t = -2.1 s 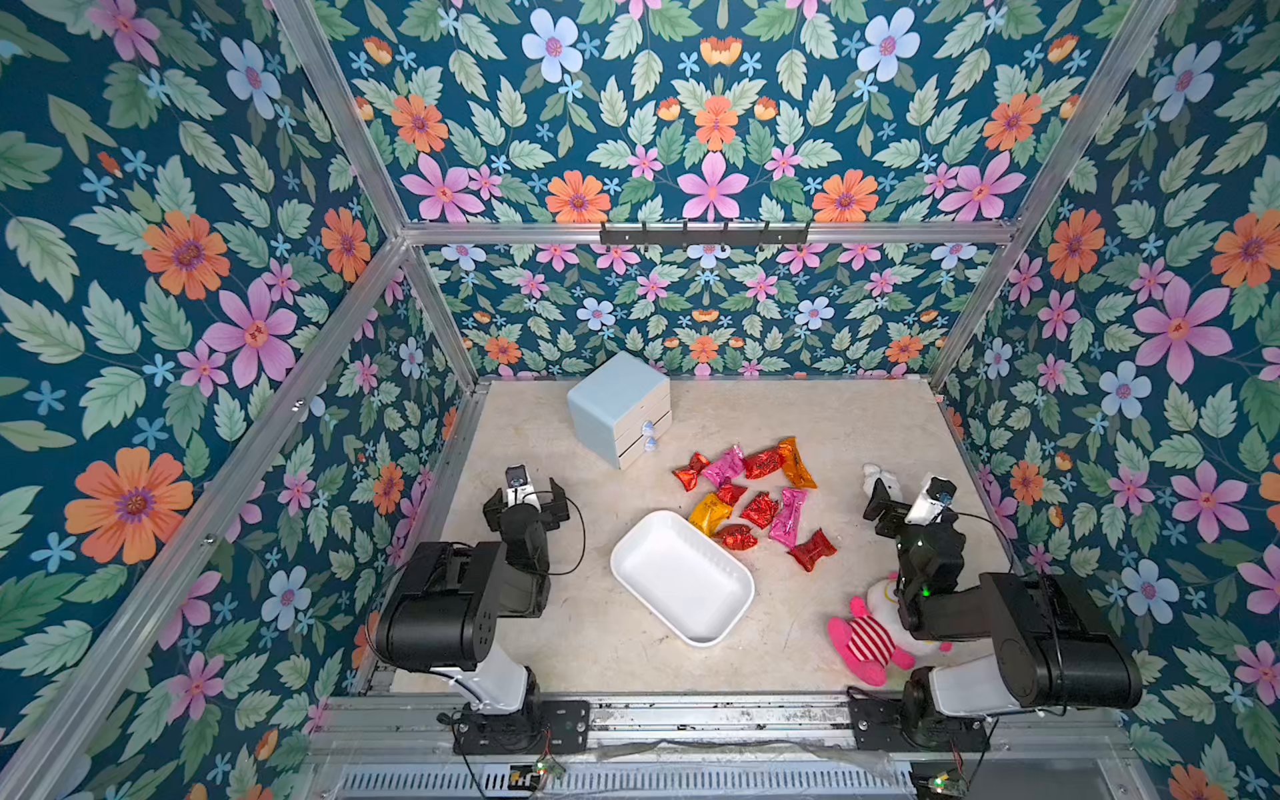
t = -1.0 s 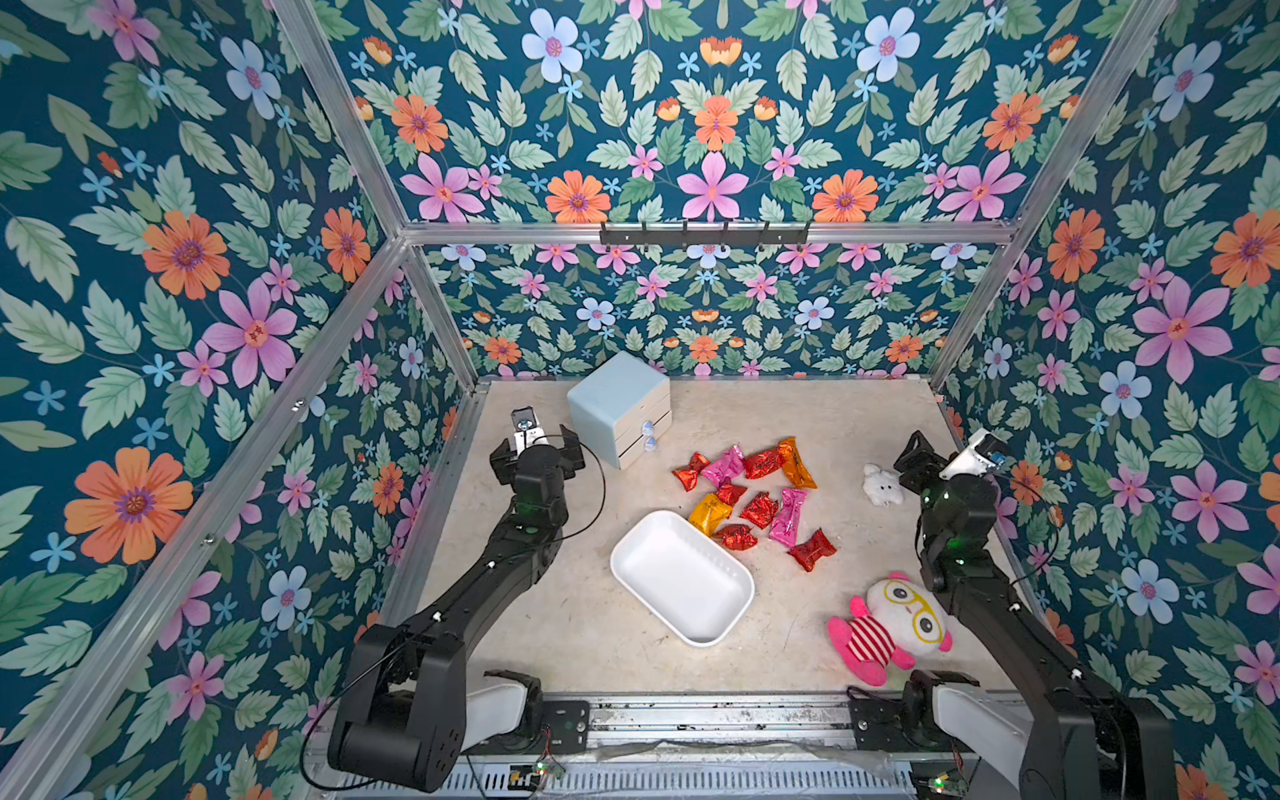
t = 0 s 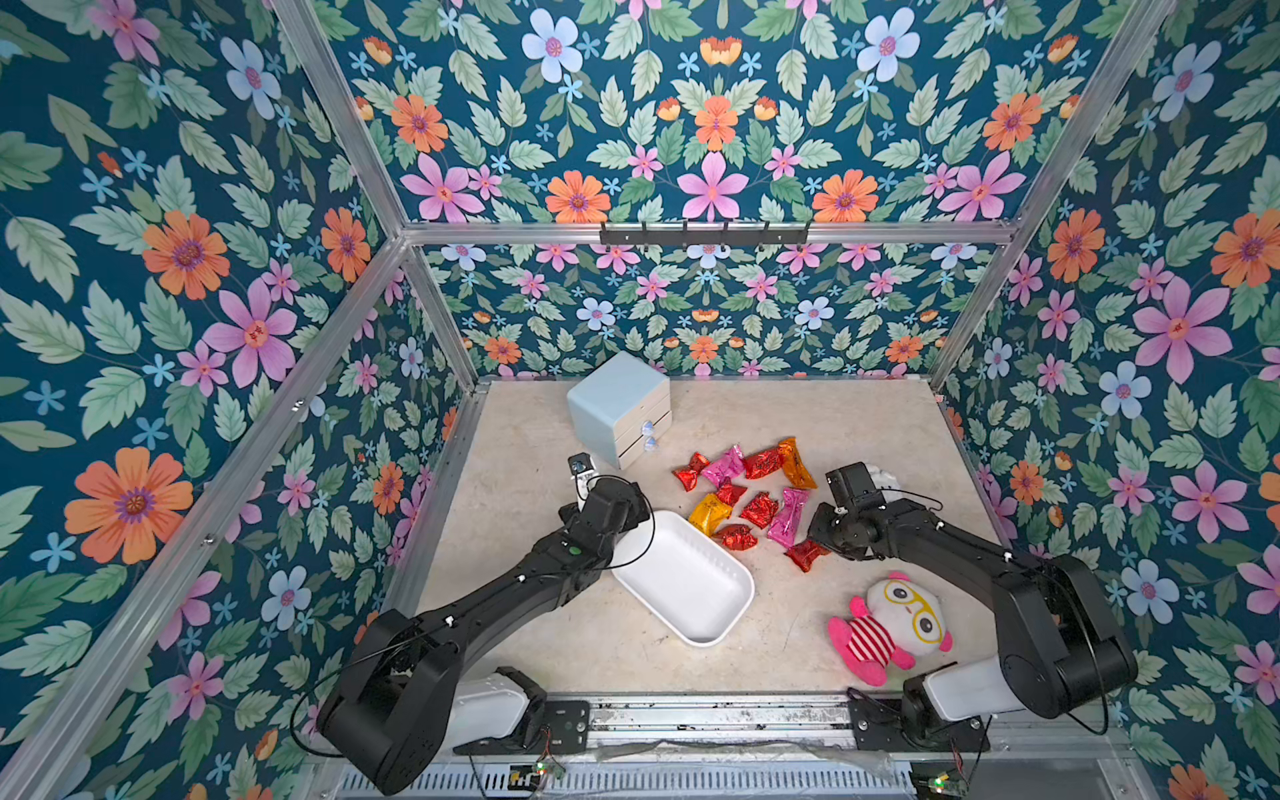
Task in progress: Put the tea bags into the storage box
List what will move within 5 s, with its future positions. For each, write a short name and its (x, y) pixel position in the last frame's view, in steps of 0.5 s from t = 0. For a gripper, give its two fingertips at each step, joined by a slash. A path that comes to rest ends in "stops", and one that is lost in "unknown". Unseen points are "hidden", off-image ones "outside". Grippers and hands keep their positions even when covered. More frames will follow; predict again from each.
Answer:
red tea bag: (810, 550) (816, 535) (747, 543) (708, 580) stops
pink tea bag: (786, 516) (788, 516) (788, 516) (788, 516) (788, 516) (789, 516) (795, 512) (784, 512) (701, 544) (685, 557) (679, 563)
robot's left gripper: (587, 503)/(634, 487) (581, 505)/(628, 487) (573, 506)/(619, 485) (565, 513)/(611, 490) (578, 506)/(625, 487) (595, 512)/(642, 499) (588, 518)/(636, 504) (586, 517)/(633, 500) (561, 524)/(606, 499) (563, 524)/(607, 499) (583, 514)/(626, 495)
robot's right gripper: (808, 531)/(828, 542) (824, 519)/(826, 520) (718, 522)/(719, 522) (702, 555)/(711, 553) (756, 491)/(779, 495) (796, 499)/(822, 511) (799, 504)/(801, 505) (784, 496)/(786, 497) (689, 535)/(691, 535) (675, 538)/(691, 534) (727, 495)/(749, 497)

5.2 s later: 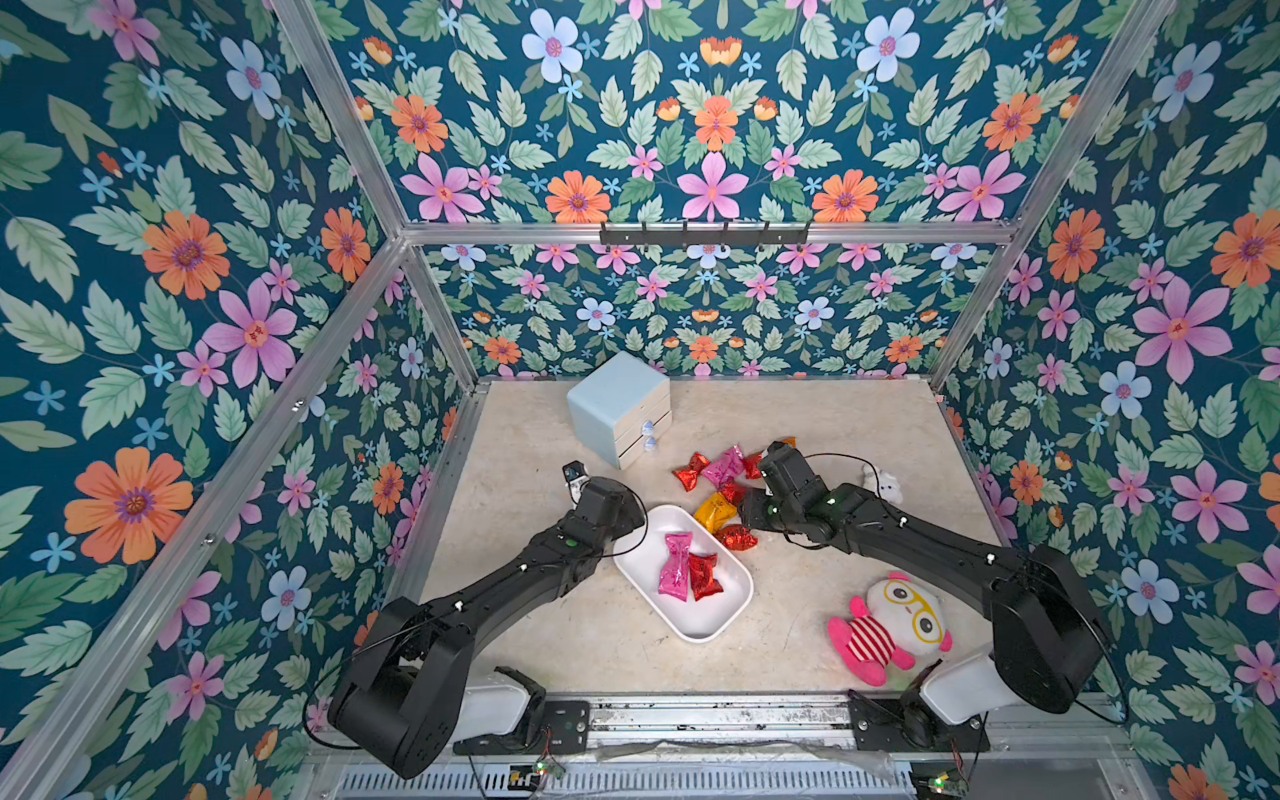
red tea bag: (736, 536) (734, 536) (732, 532) (744, 514) (727, 561) (712, 603) stops
robot's right gripper: (738, 509)/(761, 512) (719, 530)/(748, 534) (729, 533)/(743, 535) (740, 512)/(754, 513) (704, 557)/(717, 554) (702, 576)/(730, 568) (730, 513)/(760, 514) (758, 506)/(787, 513) (748, 499)/(773, 505) (761, 498)/(769, 500) (741, 518)/(748, 518)

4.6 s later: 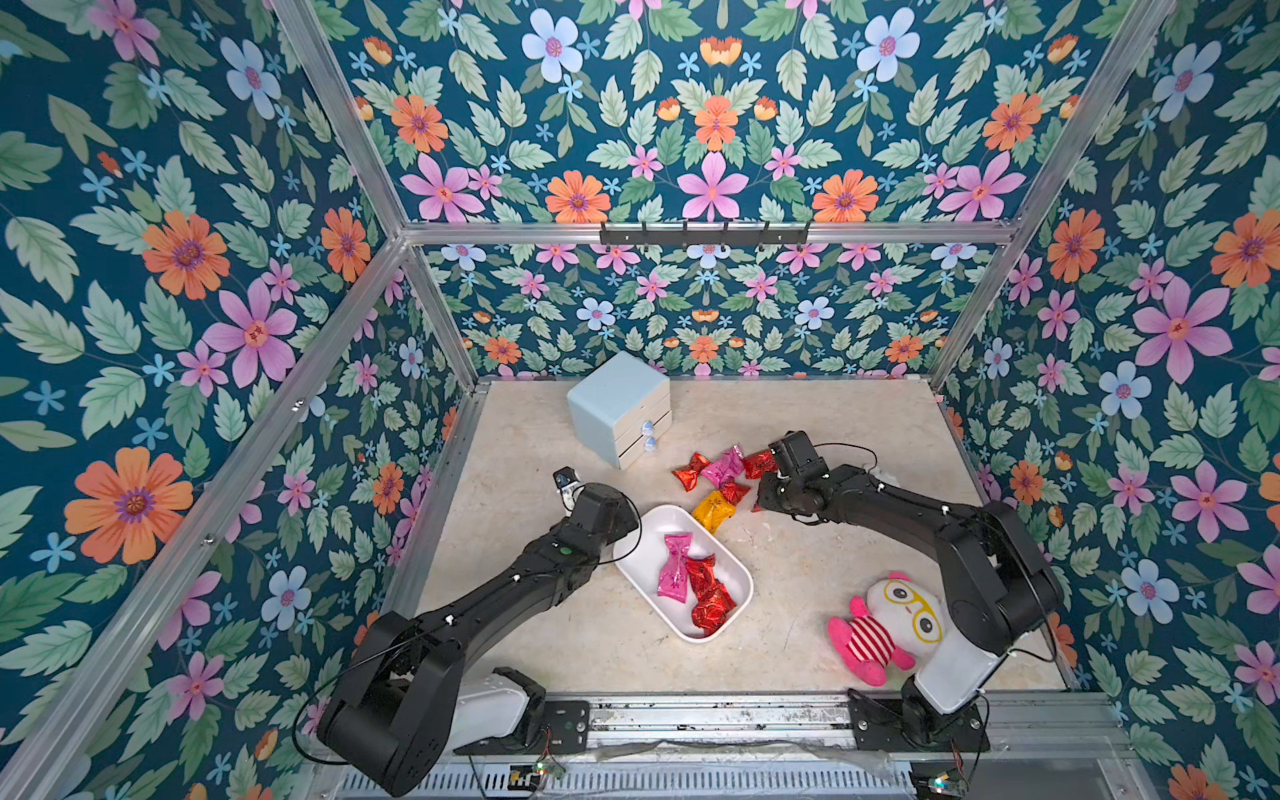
red tea bag: (766, 498) (738, 526) (707, 564) (685, 591) stops
robot's right gripper: (762, 495)/(771, 497) (732, 525)/(739, 525) (685, 569)/(692, 566) (682, 538)/(713, 528) (726, 486)/(758, 492) (701, 500)/(728, 506) (714, 496)/(723, 498) (713, 478)/(723, 480) (722, 485)/(733, 488) (731, 495)/(739, 497) (737, 489)/(738, 490)

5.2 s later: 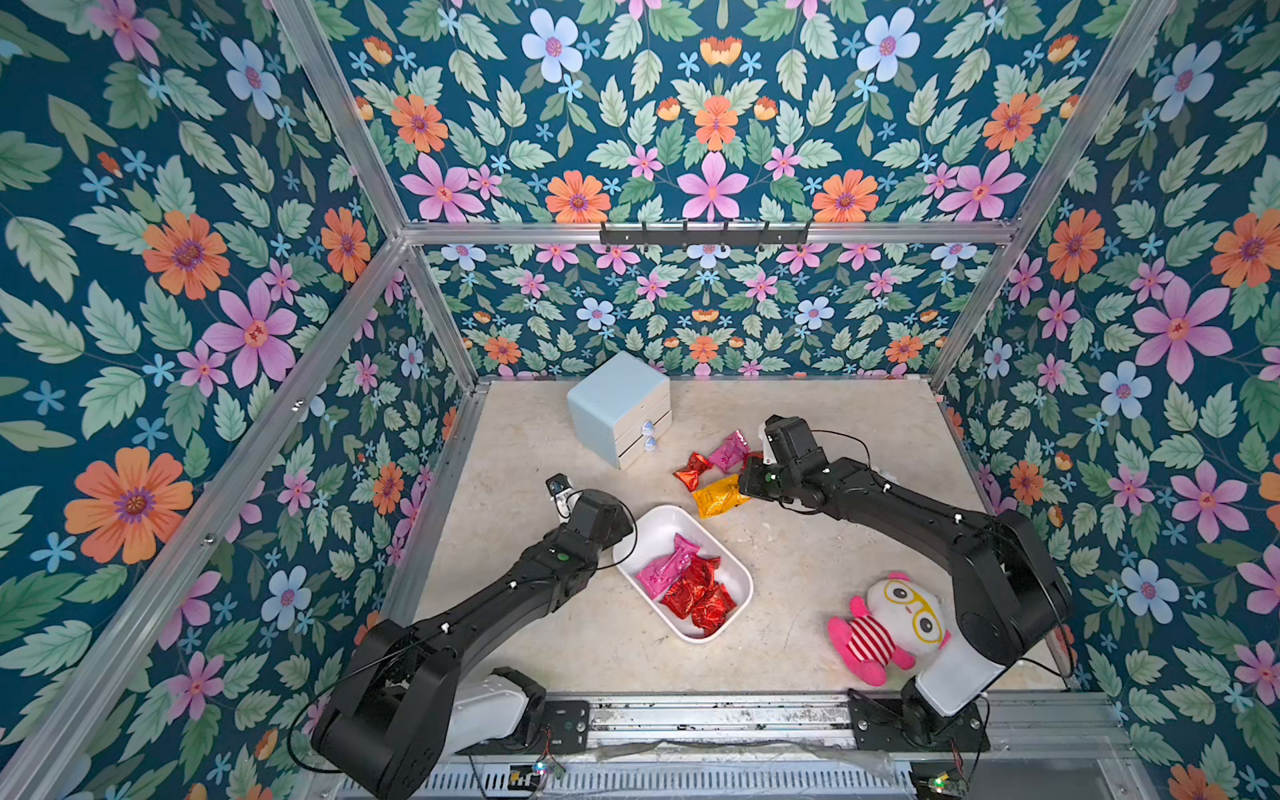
yellow tea bag: (720, 496) (686, 500) (646, 534) stops
red tea bag: (692, 472) (692, 472) (692, 472) (692, 472) (692, 472) (692, 472) (697, 472) (684, 507) (664, 554) (668, 580) (668, 582)
robot's right gripper: (738, 481)/(740, 481) (706, 483)/(708, 483) (661, 512)/(665, 512) (687, 472)/(711, 474) (684, 452)/(709, 462) (688, 465)/(709, 476) (694, 465)/(700, 468) (684, 492)/(691, 492) (662, 566)/(669, 561) (661, 533)/(689, 520) (759, 475)/(785, 489)

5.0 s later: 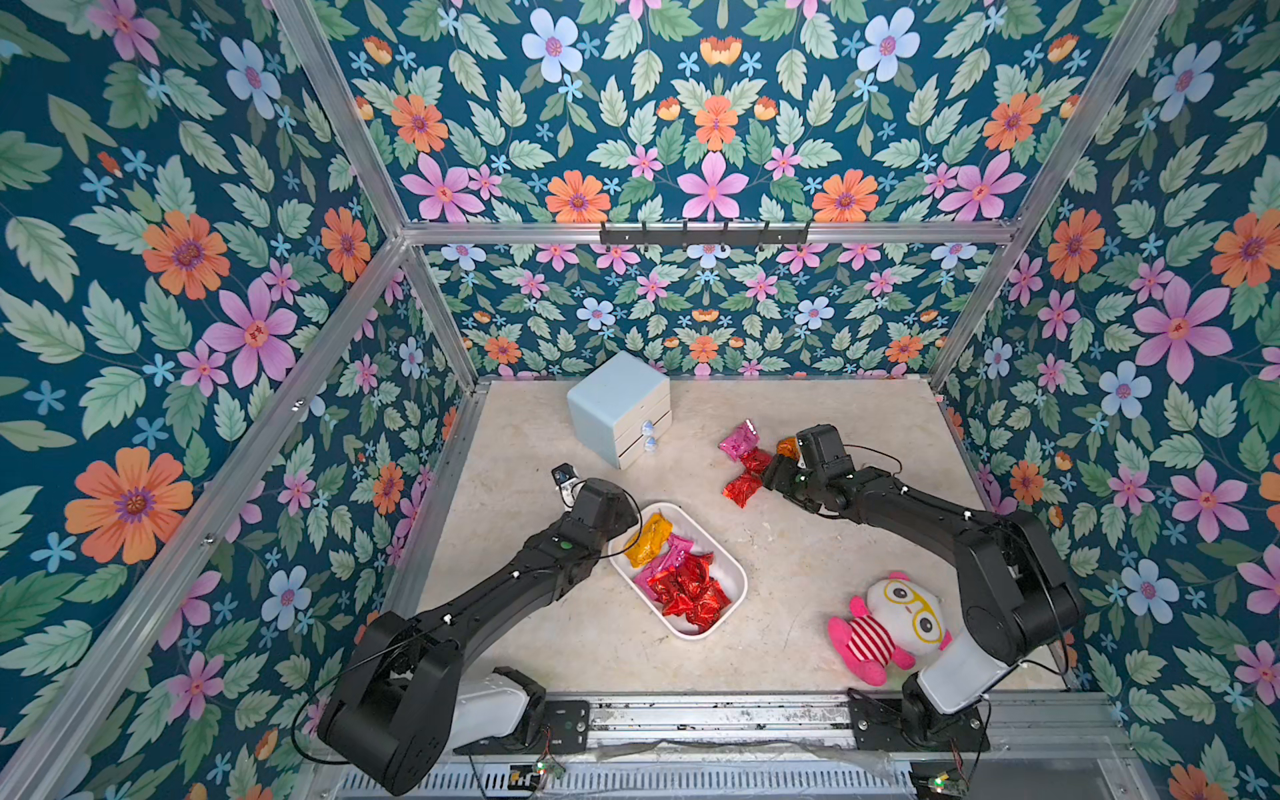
red tea bag: (742, 486) (742, 486) (745, 487) (736, 493) (695, 518) (647, 556) (638, 568) stops
pink tea bag: (740, 440) (740, 440) (740, 440) (740, 440) (740, 440) (740, 440) (740, 440) (740, 440) (738, 440) (734, 442) (718, 458)
robot's left gripper: (580, 522)/(622, 500) (579, 528)/(622, 506) (577, 533)/(620, 511) (575, 532)/(619, 509) (565, 523)/(609, 499) (546, 536)/(588, 507) (568, 519)/(611, 496) (593, 521)/(636, 502) (585, 530)/(628, 510) stops
robot's right gripper: (759, 475)/(786, 490) (736, 474)/(759, 490) (737, 477)/(749, 485) (734, 468)/(742, 473) (661, 511)/(670, 511) (624, 540)/(637, 535) (663, 493)/(689, 489) (730, 439)/(759, 449) (722, 421)/(748, 435) (729, 436)/(733, 438) (724, 435)/(726, 436)

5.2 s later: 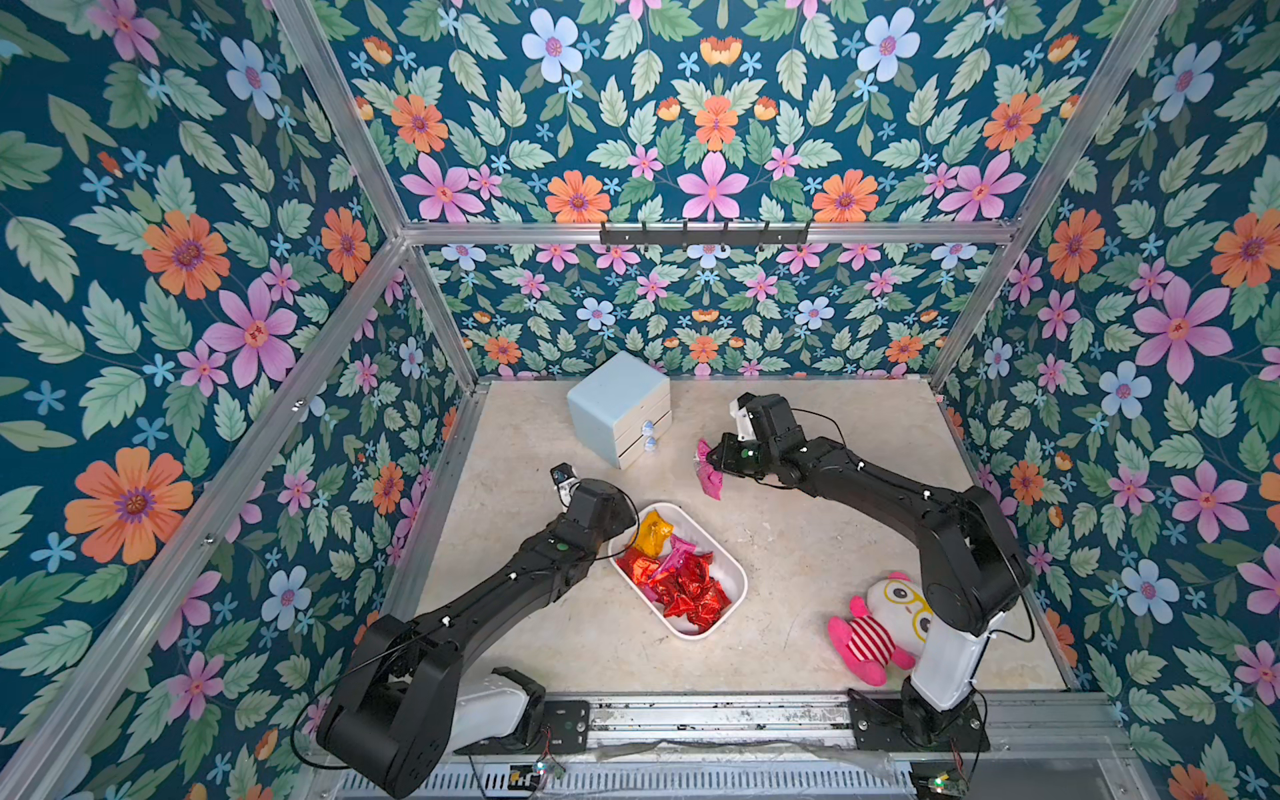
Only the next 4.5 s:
pink tea bag: (710, 466) (691, 515) (685, 548) stops
red tea bag: hidden (760, 462) (760, 462) (760, 462) (760, 462) (760, 462) (749, 462) (727, 466) (693, 514) (680, 563)
robot's right gripper: (707, 457)/(708, 458) (689, 513)/(690, 512) (675, 536)/(676, 535) (670, 527)/(687, 518) (729, 474)/(758, 480) (750, 462)/(772, 482) (754, 457)/(760, 464) (745, 454)/(748, 457) (687, 517)/(691, 517) (679, 572)/(688, 571)

